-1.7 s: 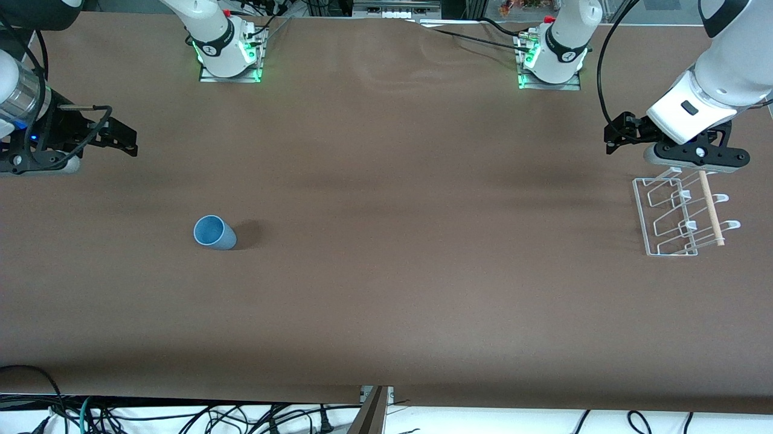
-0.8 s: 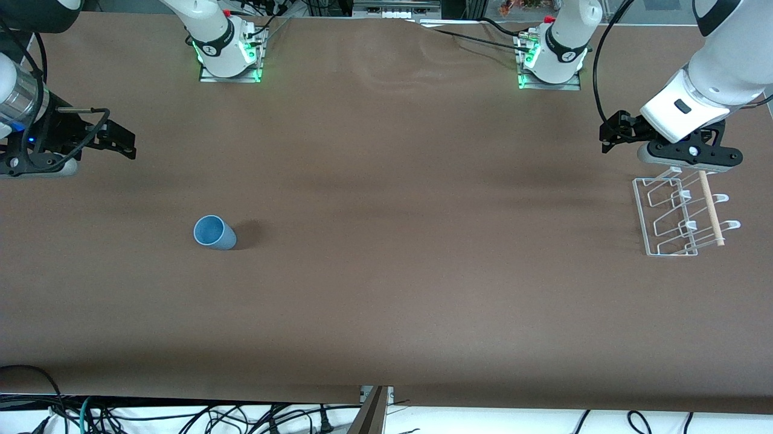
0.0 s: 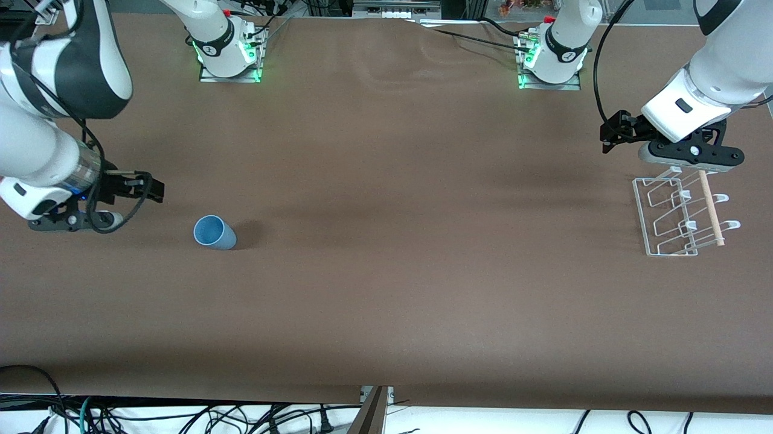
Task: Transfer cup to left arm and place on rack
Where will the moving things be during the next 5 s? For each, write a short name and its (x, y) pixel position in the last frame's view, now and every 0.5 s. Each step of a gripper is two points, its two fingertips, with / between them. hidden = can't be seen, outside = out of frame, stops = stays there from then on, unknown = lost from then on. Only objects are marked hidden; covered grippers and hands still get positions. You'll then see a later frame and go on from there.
blue cup: (215, 233) (215, 233) (215, 233) (215, 233) (215, 233) (217, 234) (244, 240) (303, 239) (363, 228) (405, 212) (432, 198)
robot's left gripper: (605, 149)/(653, 155) (606, 149)/(654, 155) (606, 149)/(654, 155) (606, 149)/(654, 155) (606, 149)/(654, 155) (607, 149)/(655, 155) (607, 149)/(655, 155) (576, 153)/(617, 162) (546, 170)/(578, 193) (520, 180)/(538, 218) (494, 183)/(500, 227)
robot's right gripper: (115, 200)/(159, 199) (145, 220)/(184, 218) (165, 234)/(201, 232) (171, 234)/(206, 232) (184, 231)/(204, 230) (201, 231)/(203, 231) (221, 243)/(223, 243) (280, 242)/(282, 242) (350, 226)/(352, 226) (390, 206)/(392, 206) (412, 192)/(414, 192)

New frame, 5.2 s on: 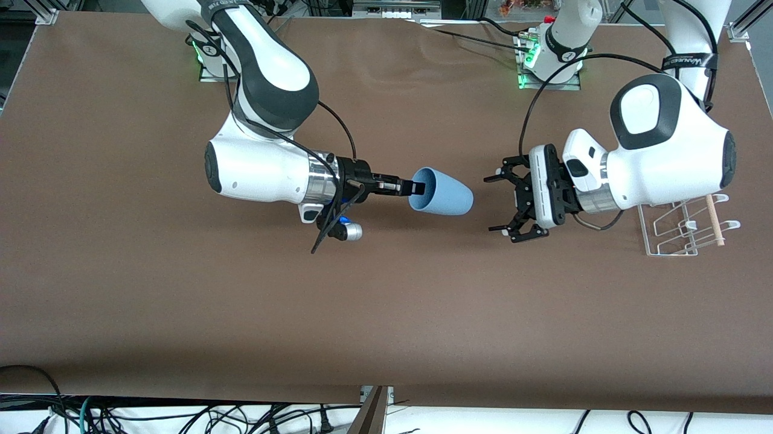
blue cup: (441, 193) (442, 194) (442, 194) (444, 193) (471, 192) (537, 191) (591, 188) (644, 185) (698, 182) stops
robot's left gripper: (487, 183)/(492, 227) (455, 175)/(458, 219) (444, 182)/(446, 217) (446, 182)/(447, 216) (473, 180)/(473, 214) (546, 177)/(547, 209) (603, 173)/(607, 204) (654, 158)/(667, 186) (692, 169)/(709, 197) (699, 171)/(709, 197) (706, 171)/(717, 196)
robot's right gripper: (420, 188)/(422, 189) (422, 190)/(424, 190) (423, 190)/(424, 190) (417, 190)/(427, 193) (373, 205)/(397, 214) (284, 214)/(310, 223) (180, 234)/(212, 239) (108, 228)/(151, 231) (90, 197)/(138, 198) (71, 174)/(122, 176) (76, 165)/(126, 167)

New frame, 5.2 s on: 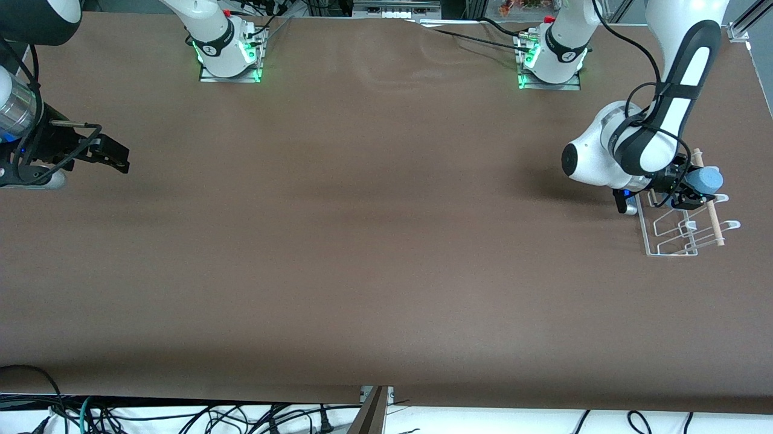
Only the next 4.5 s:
blue cup: (702, 182) (700, 185) (694, 192) (683, 196) (672, 199) stops
robot's left gripper: (702, 172)/(711, 197) (702, 175)/(711, 199) (697, 183)/(704, 206) (691, 185)/(698, 208) (686, 182)/(693, 211) (690, 183)/(704, 212) (660, 166)/(697, 185) (611, 177)/(650, 184) (633, 184)/(680, 191) (631, 192)/(680, 199)

